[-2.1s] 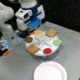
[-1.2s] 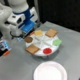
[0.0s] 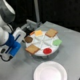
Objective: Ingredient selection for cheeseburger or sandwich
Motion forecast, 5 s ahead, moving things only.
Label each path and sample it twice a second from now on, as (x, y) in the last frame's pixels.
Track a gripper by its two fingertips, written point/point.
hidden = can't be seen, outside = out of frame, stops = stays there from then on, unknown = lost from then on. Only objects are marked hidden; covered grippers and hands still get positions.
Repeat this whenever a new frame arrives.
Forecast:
brown bread slice: (32, 49) (32, 49) (32, 49) (32, 49) (33, 49) (33, 50) (33, 50) (32, 50) (29, 49) (34, 48) (42, 50)
gripper: (17, 52)/(24, 43) (20, 55)/(26, 46) (24, 55)/(30, 46) (27, 54)/(32, 45) (28, 55)/(32, 46) (31, 52)/(32, 49) (31, 51)/(32, 49) (30, 51)/(31, 49) (28, 50)/(29, 48) (34, 49)/(35, 47) (41, 51)/(42, 49)

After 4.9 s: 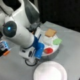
brown bread slice: (41, 49) (42, 52) (45, 57) (48, 62) (50, 65) (51, 69) (51, 71) (51, 72) (51, 73) stops
gripper: (40, 50)/(41, 48) (41, 53)/(42, 51) (46, 59)/(47, 57) (47, 63)/(48, 61) (51, 68)/(52, 66) (51, 70)/(51, 68) (50, 71)/(51, 69) (50, 72)/(50, 70) (48, 77)/(52, 66) (48, 77)/(51, 64) (44, 69)/(50, 56)

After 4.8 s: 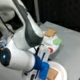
gripper: (45, 73)/(50, 61) (43, 63)/(50, 51) (42, 51)/(50, 42) (38, 43)/(45, 36) (36, 42)/(42, 35) (37, 42)/(42, 36) (38, 42)/(44, 36) (38, 43)/(44, 37) (38, 44)/(44, 38) (39, 44)/(45, 38) (40, 46)/(46, 39)

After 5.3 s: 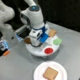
brown bread slice: (50, 33) (48, 32) (45, 31) hidden (37, 33) (37, 33) (37, 33) stops
brown burger patty: (28, 41) (28, 43) (28, 45) (30, 49) (31, 50) (32, 50) (32, 51) (32, 51) stops
yellow cheese slice: hidden (34, 35) (32, 36) (29, 39) (29, 41) (29, 41) (29, 41) stops
green lettuce leaf: (57, 42) (57, 39) (56, 38) (52, 34) (51, 34) (51, 33) (50, 33) stops
red tomato slice: (49, 51) (52, 49) (54, 48) (57, 44) (57, 42) (57, 42) (57, 42) stops
gripper: (40, 46)/(46, 39) (41, 46)/(44, 39) (43, 46)/(43, 39) (45, 45)/(41, 40) (46, 45)/(41, 40) (46, 45)/(41, 40) (46, 44)/(40, 40) (45, 45)/(40, 40) (42, 39)/(38, 34) (40, 38)/(38, 32) (33, 38)/(35, 32)

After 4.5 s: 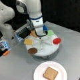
gripper: (40, 38)/(38, 32) (33, 38)/(35, 32) (26, 45)/(32, 37) (25, 51)/(31, 42) (24, 56)/(30, 46) (26, 56)/(31, 46) (27, 57)/(32, 47) (28, 56)/(33, 47) (29, 56)/(33, 46) stops

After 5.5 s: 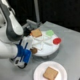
brown burger patty: (33, 51) (34, 50) (34, 50) (36, 52) (39, 55) (45, 59) (52, 65) (53, 69) (52, 71) (51, 73) (50, 73)
gripper: (31, 54)/(33, 49) (33, 51)/(33, 50) (33, 51)/(34, 51) (33, 51)/(33, 50) (33, 54)/(34, 54) (43, 59)/(43, 59) (51, 66)/(51, 66) (52, 69)/(52, 69) (51, 71)/(51, 71) (50, 73)/(50, 73) (49, 74)/(50, 74)

